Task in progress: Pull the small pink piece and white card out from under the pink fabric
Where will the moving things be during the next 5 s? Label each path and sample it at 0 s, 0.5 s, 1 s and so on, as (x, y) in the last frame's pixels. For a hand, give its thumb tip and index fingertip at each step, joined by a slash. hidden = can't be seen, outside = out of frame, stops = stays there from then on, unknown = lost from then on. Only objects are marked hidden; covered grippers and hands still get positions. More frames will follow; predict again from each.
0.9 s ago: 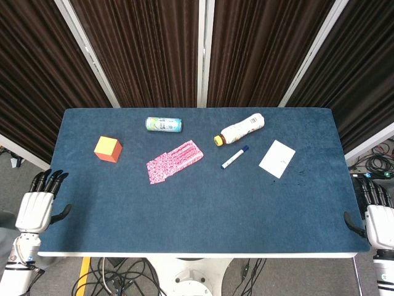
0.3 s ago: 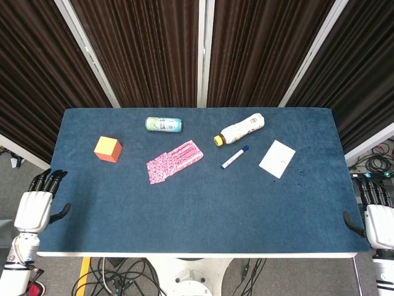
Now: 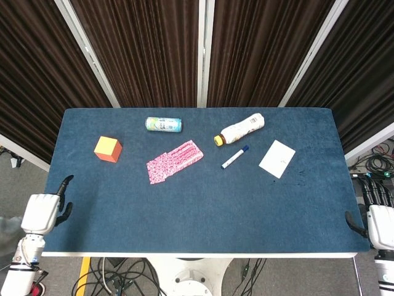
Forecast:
small pink patterned piece: (156, 172) (156, 172) (156, 172) (156, 172) (155, 172) (151, 173) (139, 174) (126, 175) (122, 176) stops
left robot hand: (71, 203)/(73, 176) (101, 201)/(111, 180) (135, 197)/(146, 180) (143, 190)/(154, 174) (145, 187)/(155, 173) (140, 188)/(149, 173) (128, 188)/(137, 174) (116, 187)/(125, 172) (126, 183)/(135, 167) (141, 183)/(150, 168) (146, 189)/(154, 176)
right robot hand: (347, 212)/(359, 178) (348, 209)/(360, 176) (347, 208)/(360, 175) (348, 208)/(360, 175) (347, 208)/(359, 174) (346, 207)/(358, 174) (344, 207)/(354, 174) (341, 207)/(351, 174) (342, 207)/(352, 174) (345, 206)/(356, 173) (344, 206)/(355, 173)

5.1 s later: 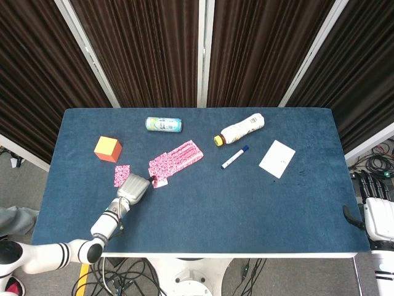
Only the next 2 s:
small white card: (158, 176) (163, 190) (169, 207) stops
left robot hand: (146, 191)/(155, 178) (150, 205)/(160, 192) (150, 215)/(161, 203) (121, 200)/(129, 181) (73, 207)/(70, 178)

